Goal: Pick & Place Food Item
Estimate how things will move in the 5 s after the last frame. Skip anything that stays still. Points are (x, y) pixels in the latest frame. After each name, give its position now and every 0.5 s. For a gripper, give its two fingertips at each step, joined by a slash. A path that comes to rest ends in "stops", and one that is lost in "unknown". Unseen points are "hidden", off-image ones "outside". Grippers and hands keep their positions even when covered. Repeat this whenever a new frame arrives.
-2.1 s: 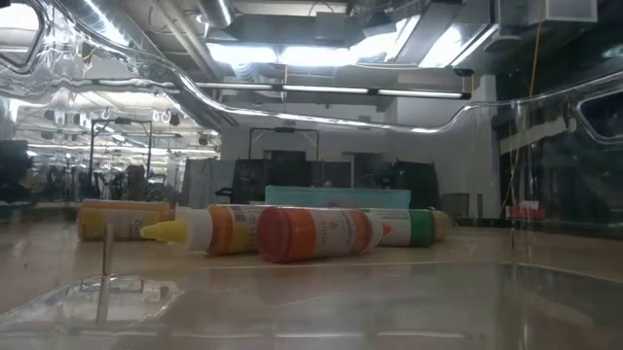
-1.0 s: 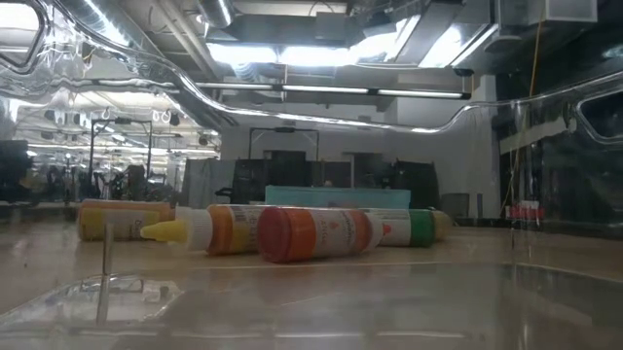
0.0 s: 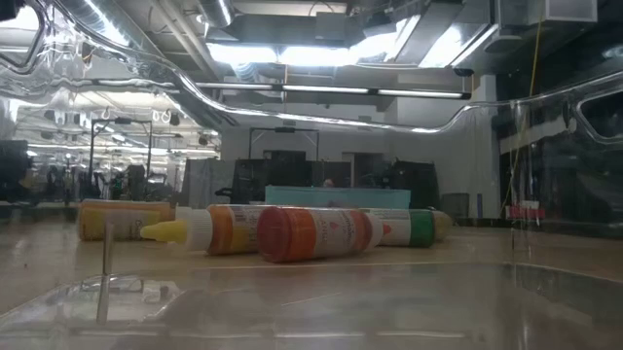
yellow-capped sauce bottle: (136, 221) (136, 221) (136, 221) (136, 221) (136, 221) (136, 221) (136, 221) (136, 221) (136, 219) (228, 148) (273, 96)
robot's left gripper: outside (177, 12)/outside (250, 102)/(260, 81) (238, 167)/(238, 155) (217, 184)/(224, 174) (208, 198)/(215, 189) (184, 214)/(188, 206) (186, 238)/(189, 230) (180, 244)/(181, 242) (262, 174)/(268, 163) outside

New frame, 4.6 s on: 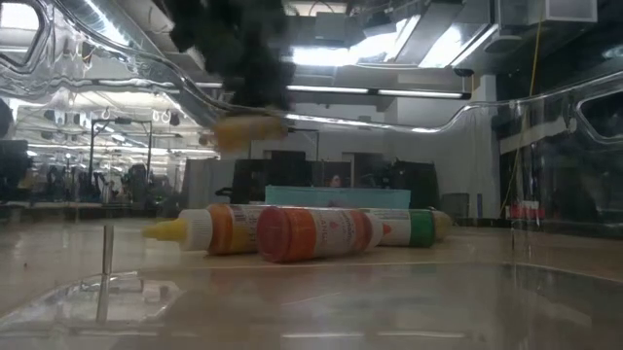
yellow-capped sauce bottle: (251, 130) (278, 88) (305, 46) (331, 13) (356, 17) (382, 22) (395, 20) (462, 14) (531, 41) (542, 111) (544, 202)
robot's left gripper: (291, 129)/(296, 116) outside outside outside (403, 22)/outside (422, 62)/(443, 39) (385, 67)/(412, 50) (375, 50)/(408, 29) (444, 130)/(483, 104) (428, 160)/(508, 111) (452, 42)/outside
robot's right gripper: outside outside outside outside/(374, 2) outside/(371, 2) outside outside stops

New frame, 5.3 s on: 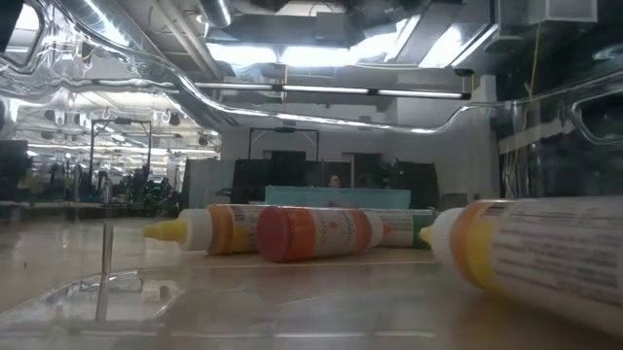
green and white sauce bottle: hidden hidden hidden hidden hidden hidden hidden hidden hidden (354, 182) (296, 128)
green and white sauce bottle: (386, 228) (386, 228) (386, 228) (386, 228) (386, 228) (386, 228) (386, 228) (402, 228) (413, 228) stops
robot's left gripper: (374, 34)/outside (273, 91)/(292, 75) (318, 157)/(342, 153) (310, 193)/(319, 196) (302, 216)/(310, 221) (326, 215)/(334, 219) (342, 212)/(347, 214) (349, 222)/(354, 224) (353, 239)/(361, 240) (341, 215)/(347, 212) (250, 136)/(251, 130)

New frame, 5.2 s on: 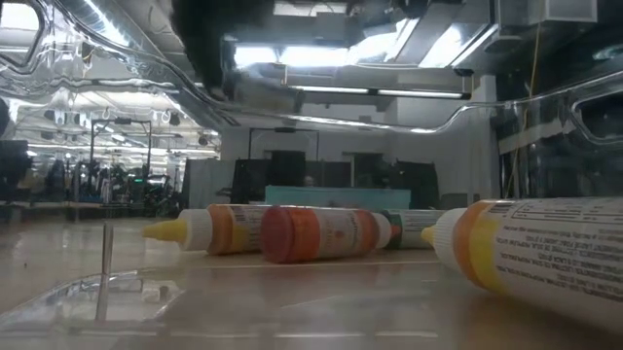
green and white sauce bottle: (261, 95) (295, 49) (329, 3) (353, 15) (414, 12) (445, 110) (476, 208) (494, 267) stops
robot's left gripper: (221, 101)/(219, 93) (226, 21)/(219, 5) (289, 10)/outside (329, 52)/(296, 41) (392, 57)/(352, 42) (396, 148)/(346, 136) (415, 187)/(355, 178) (427, 119)/(376, 106) (382, 50)/(392, 34) (243, 90)/(272, 82) (202, 152)/(245, 153)
robot's right gripper: outside outside/(359, 2) outside/(357, 8) outside/(357, 12) outside/(357, 13) outside/(357, 13) outside/(356, 11) outside outside outside outside

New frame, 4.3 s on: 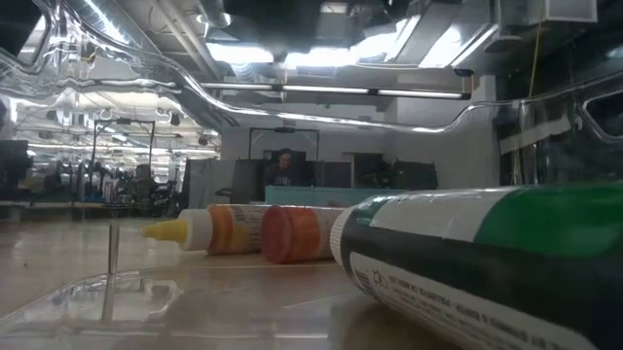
robot's left gripper: (284, 72)/(303, 61) (212, 136)/(254, 133) (189, 195)/(223, 203) (191, 214)/(219, 224) (232, 183)/(261, 181) (318, 172)/(324, 165) (355, 197)/(362, 188) (365, 213)/(373, 204) (367, 216)/(376, 208) (359, 216)/(366, 208) (357, 217)/(364, 208)

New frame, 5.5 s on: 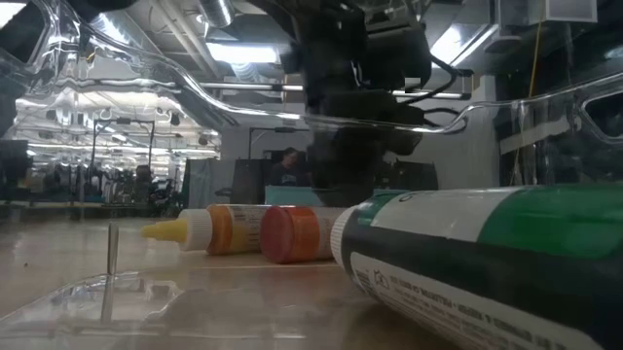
green and white sauce bottle: (494, 267) (494, 267) (494, 267) (494, 267) (494, 267) (485, 267) (469, 267) stops
green and white sauce bottle: hidden hidden (407, 139) (330, 93) (253, 47) (261, 54) (326, 95) (274, 177) (222, 259) (204, 277) (202, 277)
robot's left gripper: (357, 247)/(365, 241) (364, 248)/(371, 245) (374, 150)/(380, 140) (319, 12)/outside (228, 45)/(187, 29) (260, 131)/(214, 120) (278, 145)/(229, 135) (273, 138)/(195, 116) (354, 96)/(306, 81) (397, 110)/(416, 98) (408, 159)/(428, 151)

